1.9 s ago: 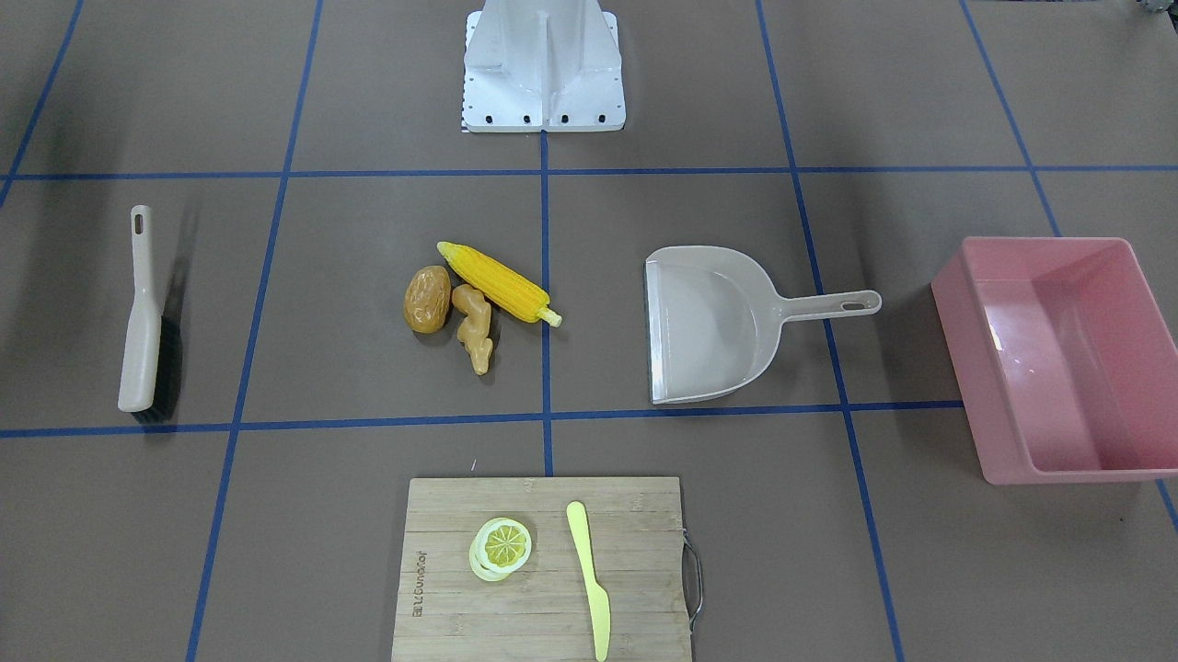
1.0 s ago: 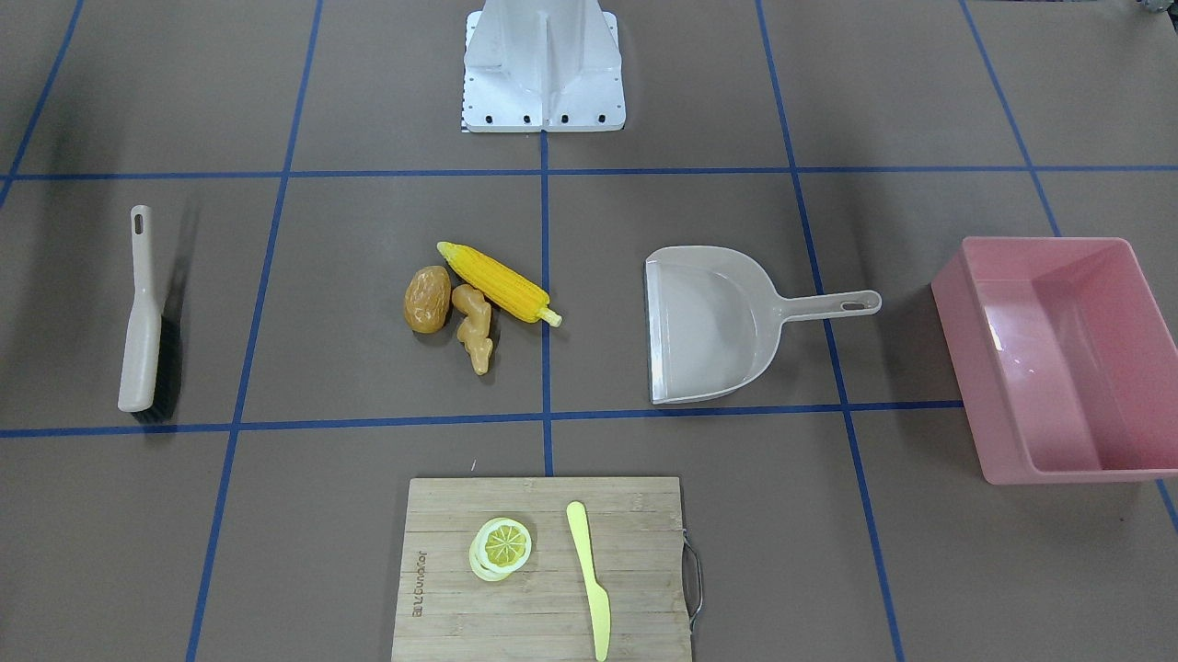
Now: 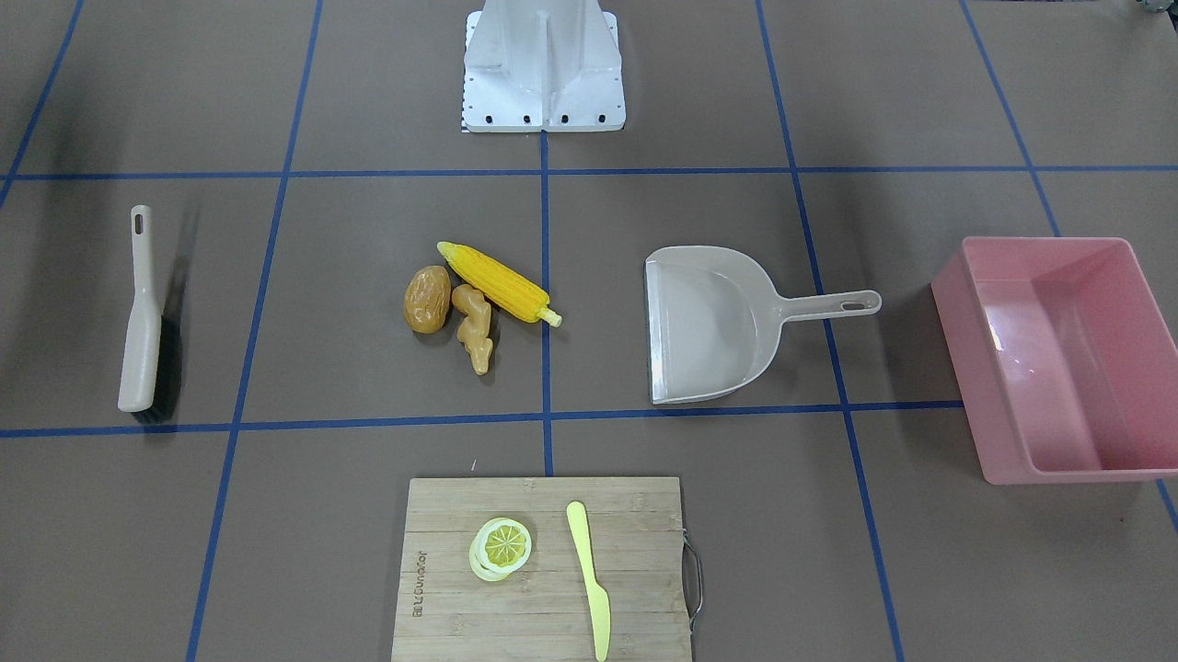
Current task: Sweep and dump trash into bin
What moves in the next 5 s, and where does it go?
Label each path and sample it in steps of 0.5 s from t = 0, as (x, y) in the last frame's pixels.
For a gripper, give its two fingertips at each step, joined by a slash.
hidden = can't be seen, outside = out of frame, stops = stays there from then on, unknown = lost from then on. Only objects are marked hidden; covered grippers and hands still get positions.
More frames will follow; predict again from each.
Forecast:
robot's left gripper: outside outside outside outside/(1170, 199) outside/(1146, 170) (1119, 217)/(1023, 174) (970, 269)/(919, 206) (936, 295)/(898, 229) (884, 311)/(856, 247) (835, 329)/(812, 269) (819, 327)/(801, 269)
robot's right gripper: outside outside (72, 203)/outside (136, 231)/(58, 232) (157, 251)/(82, 252) (165, 251)/(94, 251) (172, 250)/(104, 250) (165, 250)/(129, 251) (167, 252)/(132, 253) stops

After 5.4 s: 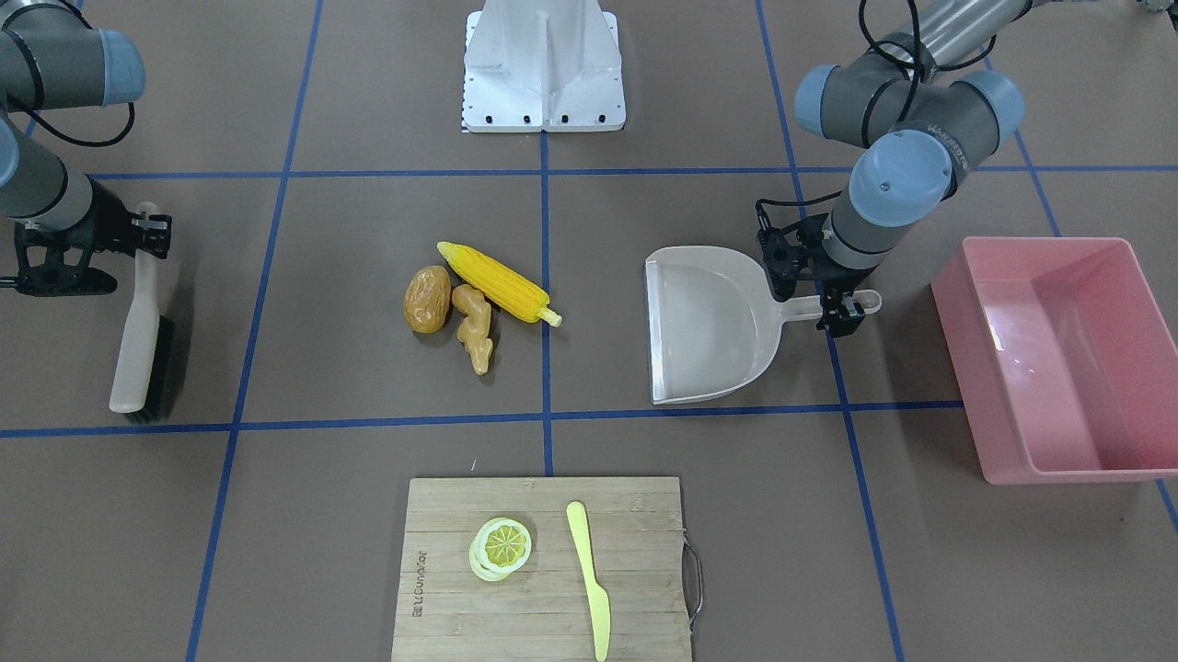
white brush with black bristles: (142, 336) (140, 338) (132, 325) (172, 294) (224, 258) (275, 234) (327, 237) (379, 240) (406, 252) (426, 265) (455, 273)
white dustpan: (720, 324) (718, 324) (701, 321) (675, 316) (646, 311) (624, 306) (618, 304) (612, 302) stops
yellow corn cob: (497, 283) (497, 283) (497, 283) (496, 283) (496, 282) (495, 281) (495, 281) (495, 281) (499, 277) (503, 272) (514, 266)
brown potato: (427, 300) (427, 300) (427, 300) (427, 300) (427, 300) (427, 300) (427, 300) (427, 300) (443, 303) (462, 307) (487, 313)
ginger root: (473, 327) (473, 327) (473, 327) (473, 327) (473, 327) (473, 327) (473, 327) (473, 327) (484, 332) (497, 338) (514, 347)
robot's left gripper: (819, 328)/(801, 272) (816, 317)/(808, 291) (803, 314)/(796, 293) (761, 316)/(756, 295) (734, 313)/(730, 292) (723, 307)/(720, 286) (719, 307)/(716, 286) (705, 304)/(702, 283) stops
robot's right gripper: (165, 252)/(145, 252) (164, 249)/(143, 250) (161, 233)/(140, 235) (163, 207)/(142, 209) (213, 162)/(194, 166) (290, 136)/(273, 140) (337, 141)/(321, 144) (403, 154)/(387, 156) (414, 167)/(398, 169) (441, 179)/(425, 180) (478, 193)/(462, 195)

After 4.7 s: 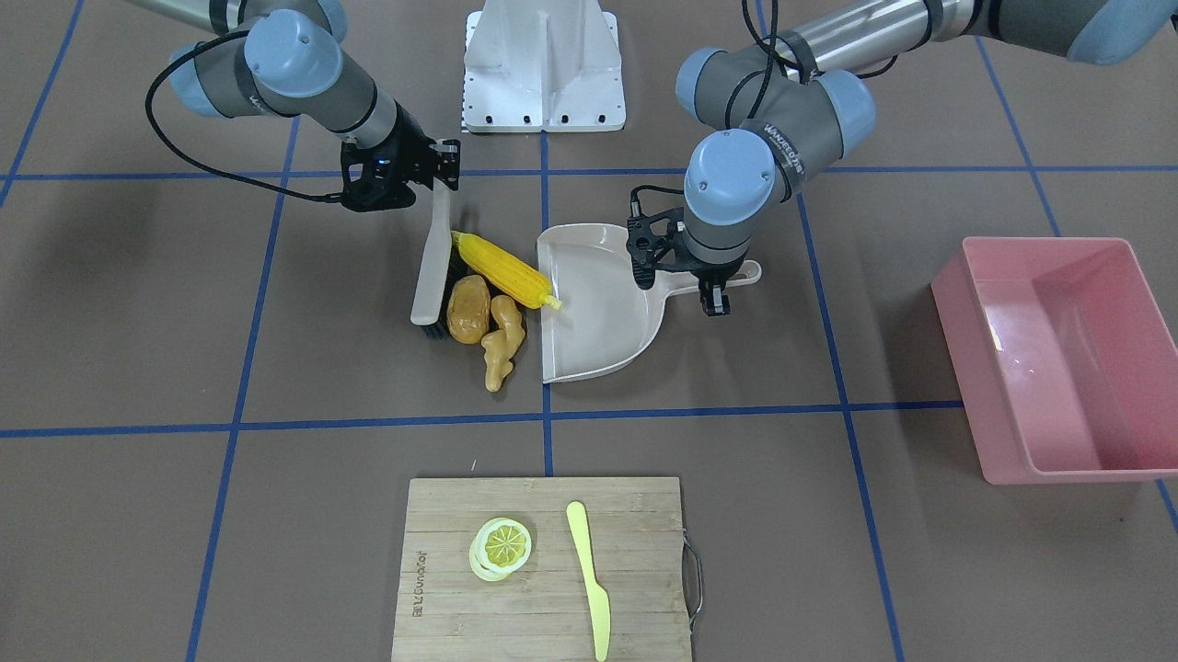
white brush with black bristles: (434, 270) (468, 275) (500, 270) (497, 272) (462, 282) (427, 293) (422, 325) (418, 352) (438, 341) (467, 332) (497, 314)
yellow corn cob: (504, 270) (519, 264) (541, 253) (552, 247) (551, 246) (550, 245) (554, 245) (559, 245) (557, 255) (546, 270) (547, 269)
brown potato: (469, 309) (498, 316) (541, 315) (568, 314) (578, 313) (587, 313) (592, 312) (598, 311) (604, 317) stops
ginger root: (503, 340) (521, 352) (531, 361) (535, 366) (534, 366) (534, 366) (541, 366) (548, 366) (556, 368) (560, 369) (569, 366)
robot's left gripper: (703, 300)/(700, 280) (704, 301)/(701, 280) (704, 300)/(701, 280) (704, 300)/(702, 280) (705, 300)/(703, 280) (705, 301)/(703, 280) (709, 300)/(706, 279) (717, 296)/(714, 275) (726, 292)/(721, 272) stops
robot's right gripper: (456, 185)/(440, 187) (493, 195)/(477, 197) (526, 192)/(510, 193) (544, 183)/(527, 184) (529, 181)/(512, 181) (464, 203)/(447, 202) (414, 263)/(395, 265) (412, 261)/(393, 266) (422, 253)/(403, 259) (449, 243)/(431, 248) (493, 224)/(475, 228)

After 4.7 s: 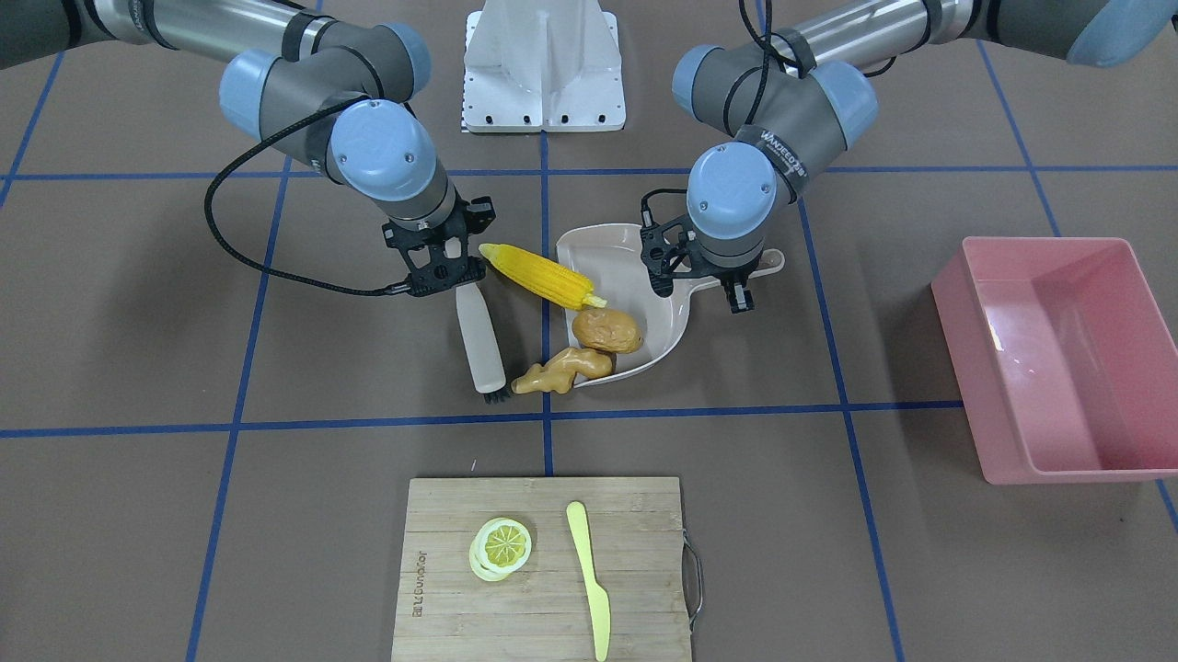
white brush with black bristles: (479, 329) (509, 304) (540, 280) (571, 255) (507, 249) (438, 244) (411, 248) (401, 255) (433, 266) (466, 277) (502, 277)
yellow corn cob: (541, 276) (550, 265) (559, 254) (568, 243) (562, 262) (556, 282) (548, 286) (542, 284) (546, 279) (551, 273) (574, 273)
ginger root: (561, 370) (574, 364) (586, 358) (598, 351) (595, 352) stops
robot's right gripper: (463, 238)/(445, 243) (513, 211)/(495, 215) (552, 181)/(534, 184) (570, 166)/(552, 168) (551, 162)/(532, 164) (467, 158)/(447, 157) (426, 139)/(407, 136) (414, 171)/(395, 169) (429, 209)/(411, 209) (475, 206)/(457, 206) (506, 183)/(488, 183)

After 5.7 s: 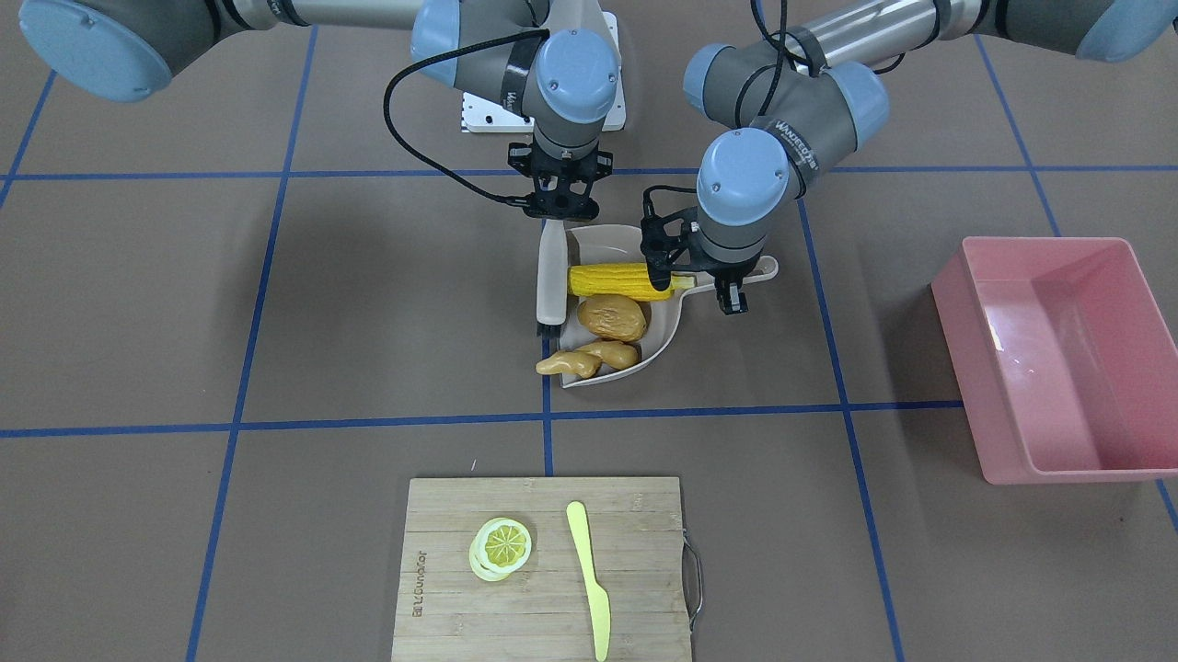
white brush with black bristles: (552, 267) (561, 255) (504, 260) (440, 266) (350, 279) (248, 295) (183, 315) (181, 331) (190, 342) stops
white dustpan: (624, 302) (622, 303) (622, 306) (622, 308) (612, 310) (597, 310) (613, 303) (701, 309) (809, 327) (913, 325) (1014, 298)
yellow corn cob: (622, 279) (619, 281) (616, 284) (614, 286) (602, 286) (586, 284) (601, 270) (678, 268) (768, 278) (865, 274) (970, 254)
brown potato: (613, 318) (610, 320) (610, 321) (611, 323) (603, 322) (590, 321) (615, 309) (709, 309) (816, 321) (923, 317) (1028, 293)
ginger root: (589, 359) (586, 362) (584, 364) (582, 365) (575, 365) (566, 365) (598, 357) (705, 363) (829, 380) (946, 379) (1055, 356)
robot's left gripper: (720, 298)/(716, 277) (718, 302)/(714, 282) (717, 307)/(714, 287) (717, 313)/(714, 292) (715, 320)/(712, 300) (695, 324)/(691, 305) (710, 300)/(701, 280) (803, 287)/(788, 267) (905, 292)/(883, 272) (983, 266)/(958, 246) (1070, 236)/(1044, 218)
robot's right gripper: (566, 182)/(549, 180) (580, 170)/(562, 168) (559, 159)/(541, 156) (494, 166)/(474, 162) (350, 186)/(327, 184) (241, 193)/(218, 194) (197, 222)/(175, 223) (198, 249)/(178, 250) (218, 258)/(198, 258) (231, 259)/(212, 258) (231, 257)/(212, 256)

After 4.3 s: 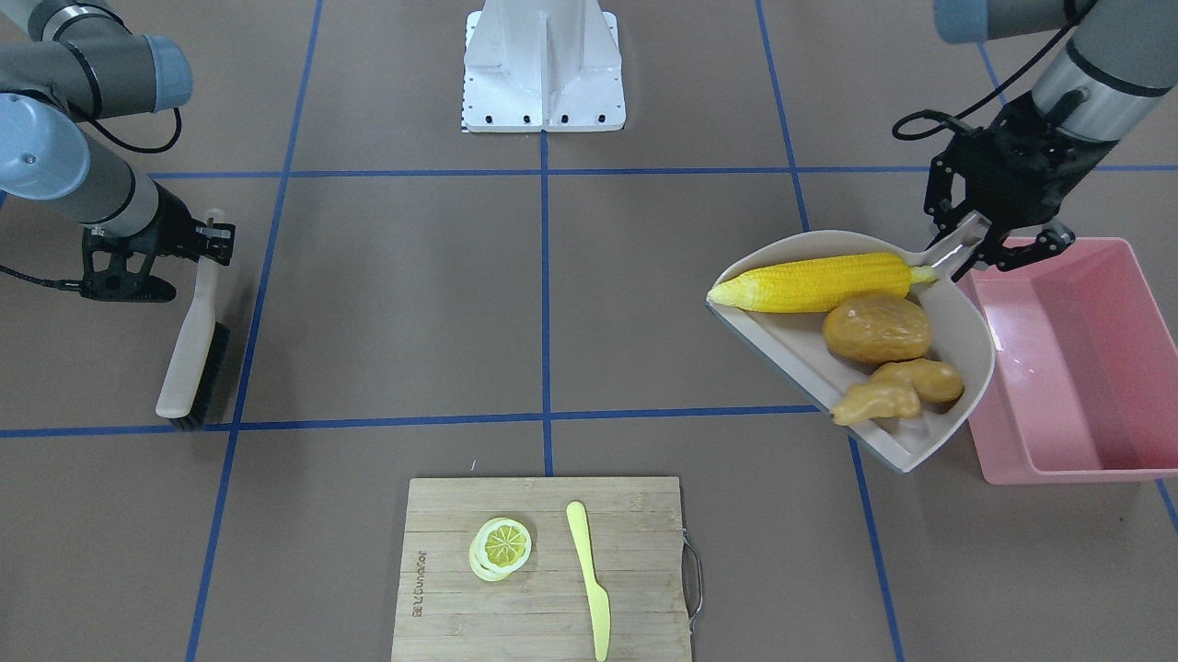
white dustpan: (869, 336) (970, 310) (1070, 283) (1128, 244) (1147, 192) (1155, 182) (1157, 201) (1162, 231) (1163, 248) (1163, 262) (1158, 259)
yellow corn cob: (819, 283) (924, 263) (1028, 243) (1094, 210) (1123, 166) (1142, 163) (1154, 191) (1161, 225) (1161, 243) (1156, 265) (1120, 308)
brown potato: (876, 327) (981, 304) (1087, 280) (1147, 246) (1165, 204) hidden hidden hidden hidden hidden hidden
ginger root: (898, 390) (1007, 366) (1116, 342) hidden hidden hidden hidden hidden hidden hidden hidden
robot's left gripper: (951, 280)/(928, 260) (1028, 250)/(1003, 230) (1121, 221)/(1095, 204) outside/(1154, 173) outside outside outside outside outside outside outside
robot's right gripper: (229, 258)/(209, 258) (232, 257)/(213, 256) (230, 256)/(211, 255) (236, 257)/(202, 255) (241, 258)/(179, 255) (169, 289)/(97, 289) outside outside outside outside outside

